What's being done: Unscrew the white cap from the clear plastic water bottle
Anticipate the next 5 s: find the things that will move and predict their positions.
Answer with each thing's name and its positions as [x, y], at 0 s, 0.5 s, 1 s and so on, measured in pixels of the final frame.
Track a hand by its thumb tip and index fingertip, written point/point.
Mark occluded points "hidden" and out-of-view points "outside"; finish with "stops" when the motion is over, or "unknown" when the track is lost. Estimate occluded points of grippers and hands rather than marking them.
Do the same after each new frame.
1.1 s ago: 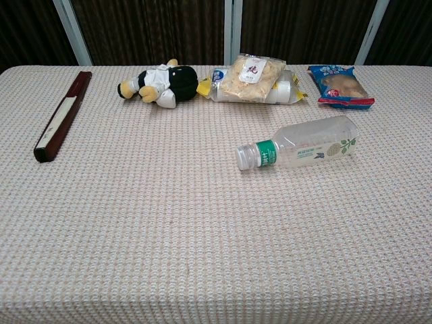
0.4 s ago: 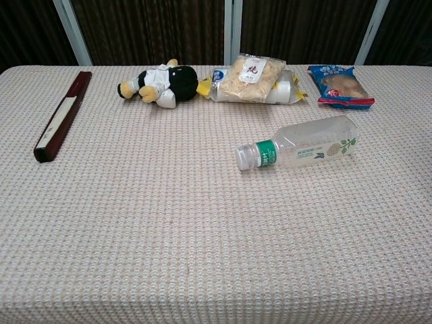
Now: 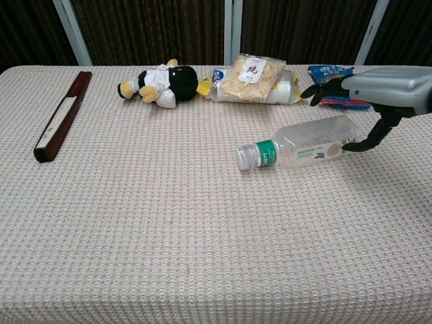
clear plastic bottle with green label: [302, 143] [302, 144] [274, 117] [233, 84] [206, 81] [193, 86] [190, 90] [191, 93] [193, 94] stops
white bottle cap: [242, 158] [242, 158] [207, 99] [155, 27] [122, 17] [106, 22] [101, 28] [102, 32] [104, 34] stops
left robot hand: outside outside outside outside [71, 42]/[93, 0] [86, 41]/[109, 0] [86, 45]/[110, 0] [82, 51]/[108, 0] [77, 55]/[109, 0] [80, 58]/[114, 2] [85, 58]/[120, 9]
right robot hand: [342, 147]/[311, 105] [320, 155]/[296, 124] [288, 134]/[275, 97] [246, 107]/[242, 61] [222, 108]/[218, 59] [211, 113]/[207, 65] [209, 118]/[204, 69] [210, 121]/[205, 71] [213, 122]/[207, 72] stops

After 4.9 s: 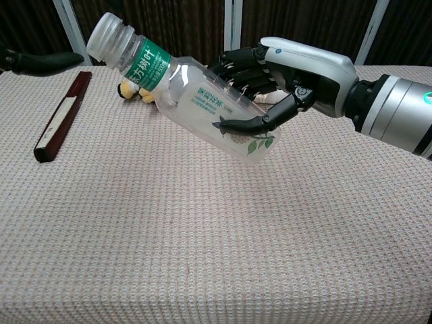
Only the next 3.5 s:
clear plastic bottle with green label: [194, 96] [195, 95] [199, 95] [232, 96] [282, 84] [286, 103] [273, 131] [269, 144]
white bottle cap: [105, 36] [106, 35] [96, 32] [74, 47] [73, 127] [119, 193] [125, 194] [125, 194]
left robot hand: [83, 59]/[119, 7] [89, 57]/[122, 13] [87, 52]/[113, 13] [67, 65]/[90, 30] [58, 128]/[80, 99] [67, 148]/[101, 91] outside outside
right robot hand: [213, 124]/[207, 74] [215, 123]/[208, 73] [219, 123]/[211, 72] [248, 117]/[239, 69] [295, 102]/[284, 55] [299, 120]/[284, 76] [296, 139]/[278, 96] [333, 121]/[304, 57]

